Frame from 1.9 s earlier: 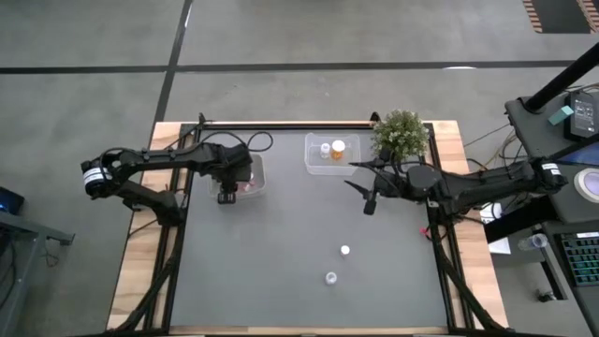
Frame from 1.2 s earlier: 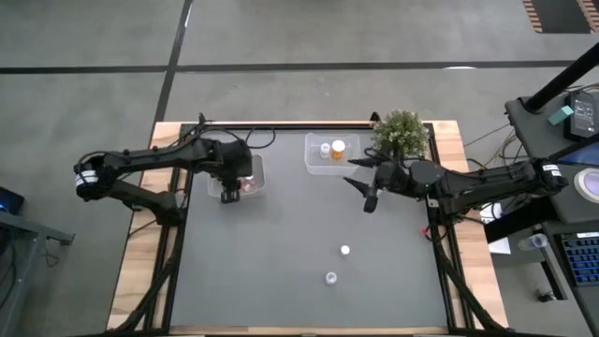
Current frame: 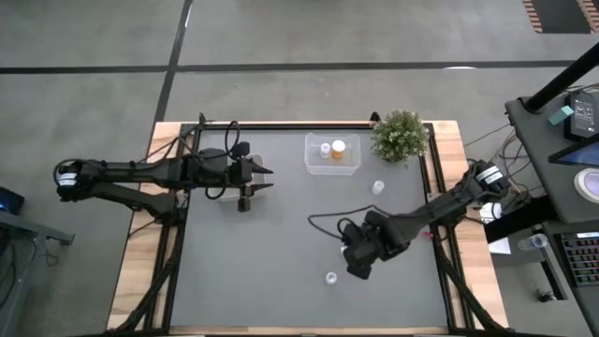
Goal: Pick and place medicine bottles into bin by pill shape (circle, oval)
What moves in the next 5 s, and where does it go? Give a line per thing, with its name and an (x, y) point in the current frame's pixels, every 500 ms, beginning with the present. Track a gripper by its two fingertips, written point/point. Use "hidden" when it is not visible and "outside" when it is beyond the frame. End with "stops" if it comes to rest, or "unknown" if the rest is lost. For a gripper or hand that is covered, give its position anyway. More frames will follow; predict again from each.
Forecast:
small white-capped pill bottle: (344, 251) (344, 251) (344, 251) (344, 250) (332, 237) (312, 216) (291, 205) (278, 211) stops
robot's left gripper: (273, 173)/(273, 183) (274, 181)/(274, 191) (276, 181)/(276, 191) (276, 181)/(276, 191) (279, 193)/(279, 203) (287, 210)/(286, 219) (278, 205)/(277, 215) (261, 192)/(261, 202) stops
robot's right gripper: (354, 252)/(359, 239) (358, 258)/(360, 244) (343, 259)/(345, 246) (344, 256)/(344, 249) (333, 239)/(334, 231) (305, 216)/(306, 208) (290, 208)/(291, 200) (275, 209)/(275, 202) (273, 216)/(274, 209) (274, 217)/(275, 209) (277, 217)/(278, 205)

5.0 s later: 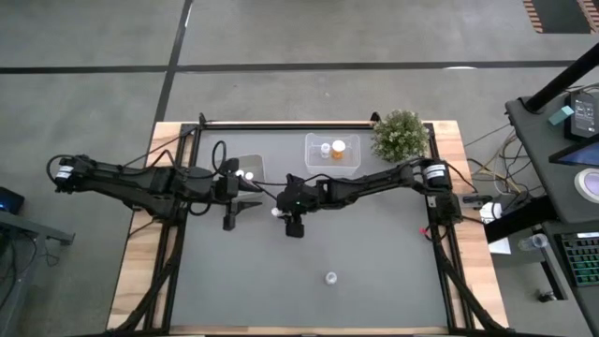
robot's left gripper: (262, 192)/(262, 202) (262, 192)/(262, 202) (278, 201)/(278, 211) (279, 213)/(280, 221) (273, 213)/(274, 221) (273, 209)/(275, 218) (275, 204)/(277, 220) (276, 204)/(278, 218) (275, 205)/(277, 219) (275, 207)/(276, 214) (276, 206)/(277, 212)
robot's right gripper: (277, 217)/(278, 205) (310, 223)/(309, 211) (325, 220)/(324, 207) (334, 216)/(333, 202) stops

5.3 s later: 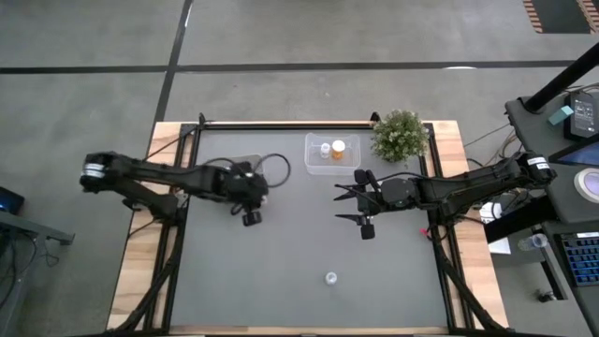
robot's left gripper: (264, 194)/(266, 200) (221, 166)/(226, 170) (218, 170)/(223, 173) (218, 169)/(223, 172) (220, 170)/(225, 173) (218, 170)/(226, 174) (212, 171)/(222, 177) (240, 174)/(248, 182) (282, 201)/(285, 214) stops
robot's right gripper: (335, 215)/(334, 201) (335, 215)/(334, 201) (335, 215)/(334, 201) (335, 215)/(334, 201) (335, 215)/(334, 201) (335, 215)/(334, 201) (335, 215)/(334, 201) (337, 228)/(335, 215) (339, 269)/(335, 256) (336, 283)/(333, 269) (334, 285)/(330, 272)

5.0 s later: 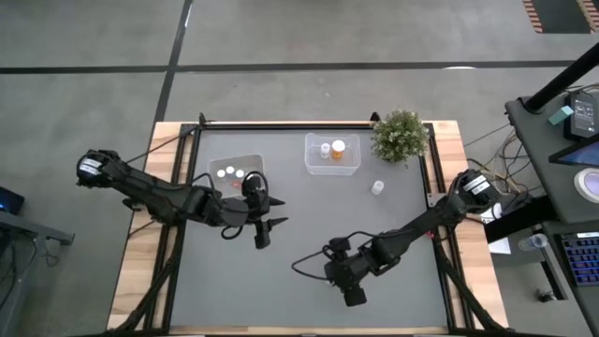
white bottle with ringed cap: (330, 278) (330, 278) (330, 278) (329, 241) (328, 194) (323, 160) (320, 153) hidden hidden (319, 158) (319, 158)
robot's right gripper: (334, 285)/(330, 272) (331, 285)/(327, 272) (331, 284)/(329, 276) (328, 259)/(327, 250) (325, 201)/(327, 193) (319, 162)/(321, 154) (318, 155)/(321, 149) (316, 157)/(319, 151) (315, 159)/(320, 152) (316, 158)/(322, 150) (323, 171)/(328, 161)

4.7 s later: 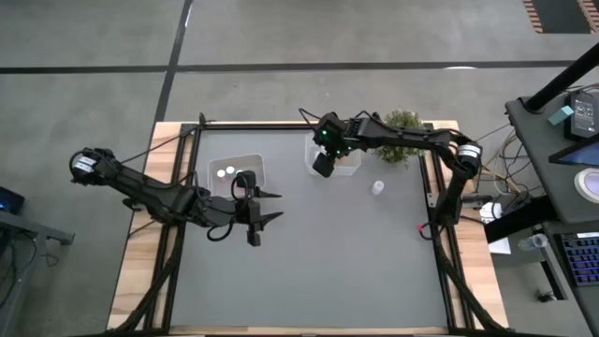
white medicine bottle: (377, 187) hidden hidden hidden hidden hidden hidden (355, 189) (334, 174) hidden hidden
robot's right gripper: (319, 159)/(325, 150) (327, 185)/(332, 174) (354, 205)/(360, 196) (376, 192)/(386, 185) (374, 187)/(384, 180) (372, 190)/(381, 184) (372, 190)/(379, 186) (352, 191)/(358, 187) (329, 174)/(334, 167) (328, 158)/(333, 152) (330, 154)/(336, 148)

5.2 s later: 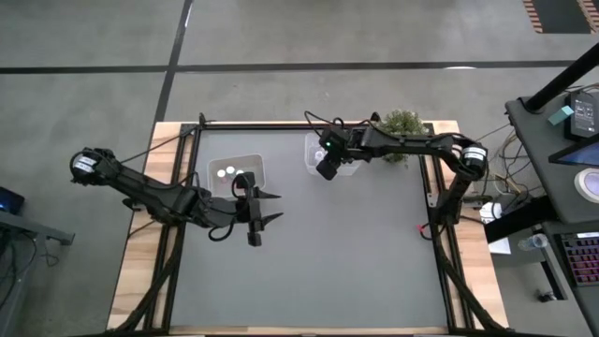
robot's left gripper: (281, 197)/(282, 211) (281, 197)/(282, 211) (281, 197)/(282, 211) (280, 197)/(282, 211) (280, 197)/(282, 211) (281, 197)/(282, 211) (281, 197)/(282, 211) (278, 198)/(279, 212) (264, 199)/(265, 213) (247, 188)/(249, 202) (238, 185)/(240, 199)
robot's right gripper: (328, 157)/(333, 151) (329, 157)/(334, 151) (326, 158)/(331, 153) (329, 158)/(334, 153) (333, 160)/(338, 155) (333, 160)/(338, 155) (332, 160)/(339, 153) (327, 163)/(333, 154) (337, 189)/(339, 176) (358, 188)/(360, 175) (369, 188)/(371, 175)

